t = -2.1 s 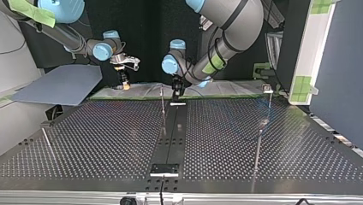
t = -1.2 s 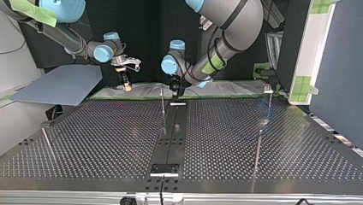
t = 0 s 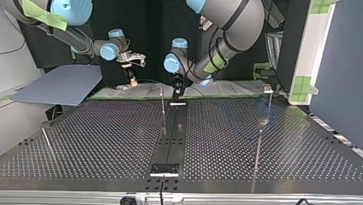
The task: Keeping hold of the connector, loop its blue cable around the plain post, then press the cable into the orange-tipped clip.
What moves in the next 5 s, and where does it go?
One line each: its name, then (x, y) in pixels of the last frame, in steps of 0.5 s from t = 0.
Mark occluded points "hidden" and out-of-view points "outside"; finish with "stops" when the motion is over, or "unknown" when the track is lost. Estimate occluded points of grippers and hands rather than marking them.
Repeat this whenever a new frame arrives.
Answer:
robot's left gripper: (178, 93) (178, 94) (179, 94) (179, 98) (179, 100) (178, 100) (179, 99) (177, 99) (178, 97) (174, 91) (172, 88)
robot's right gripper: (134, 82) (134, 83) (133, 84) (133, 85) (131, 89) (131, 89) (131, 94) (133, 97) stops

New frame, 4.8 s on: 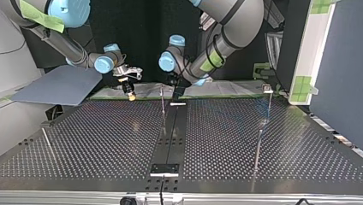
robot's left gripper: (172, 89) (172, 88) (169, 84) (168, 83) (167, 82) (163, 79) (164, 77) (172, 70) stops

